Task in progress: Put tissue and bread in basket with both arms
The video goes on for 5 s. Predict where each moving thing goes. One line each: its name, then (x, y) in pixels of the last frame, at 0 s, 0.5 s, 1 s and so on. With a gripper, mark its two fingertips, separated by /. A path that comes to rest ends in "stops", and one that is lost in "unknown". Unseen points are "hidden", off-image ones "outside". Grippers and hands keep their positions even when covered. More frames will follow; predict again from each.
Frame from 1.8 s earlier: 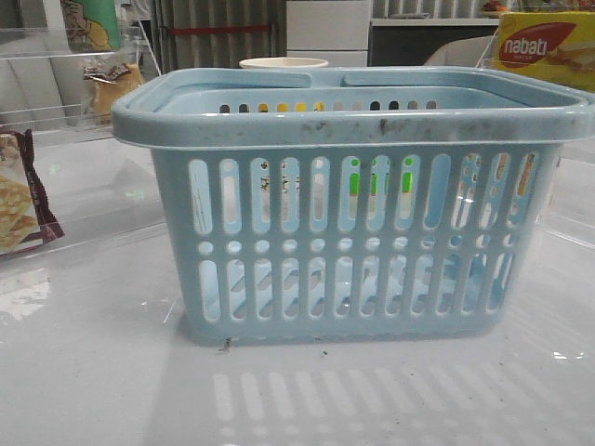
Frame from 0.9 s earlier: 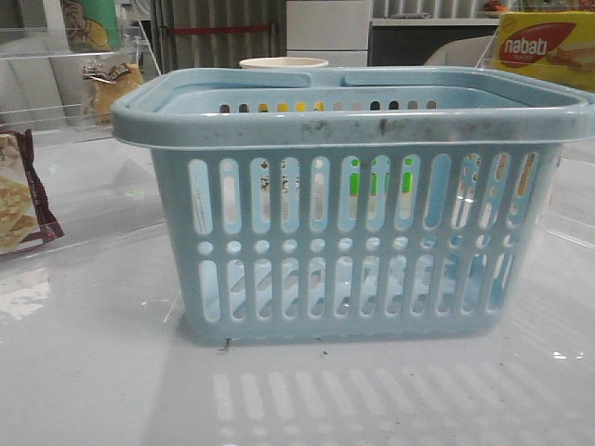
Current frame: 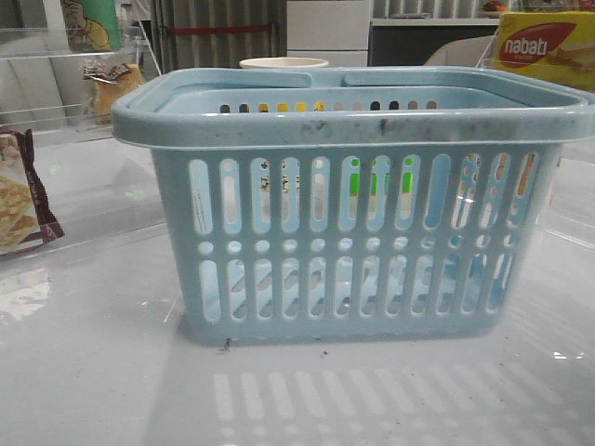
black tissue pack: hidden hidden hidden hidden hidden hidden hidden (365, 190) (389, 228) (423, 282) (423, 282)
robot's left gripper: outside outside outside outside outside outside outside outside outside outside (9, 61)/(70, 59)
robot's right gripper: outside outside outside outside outside outside outside (448, 20)/(477, 25) (437, 35)/(486, 37) outside outside

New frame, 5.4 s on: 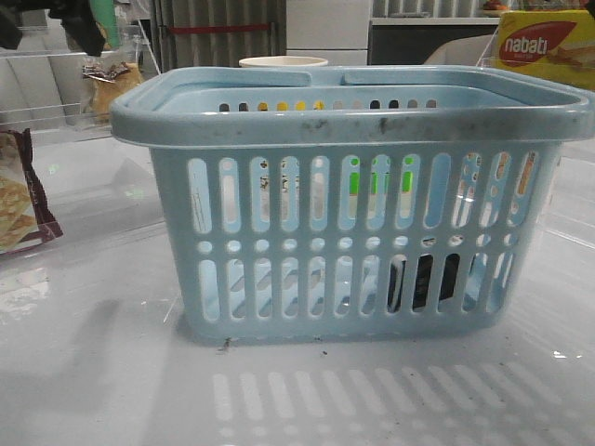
bread in clear wrapper: (112, 91) (112, 91) (112, 91) (106, 55) (99, 10) (179, 12) (282, 26) (285, 124) (288, 226) (289, 247) (289, 247)
robot's left gripper: (51, 57)/(106, 56) (77, 84)/(126, 84) (89, 93)/(123, 94) (98, 93)/(113, 93) (95, 15)/(105, 14) outside outside (307, 106)/(321, 110) (306, 81)/(340, 84) outside outside/(14, 80)

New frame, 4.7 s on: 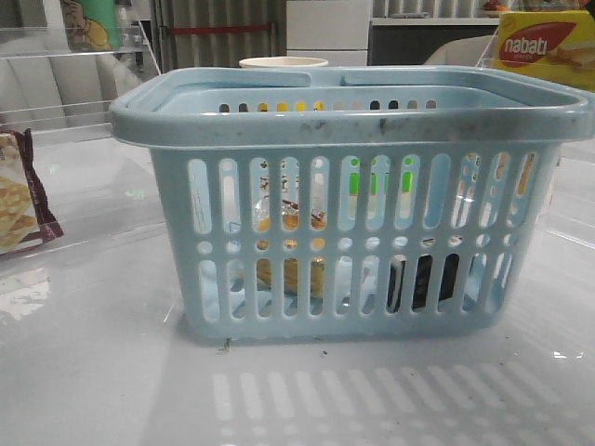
robot's left gripper: (116, 12)/(145, 7) outside outside outside outside outside outside stops

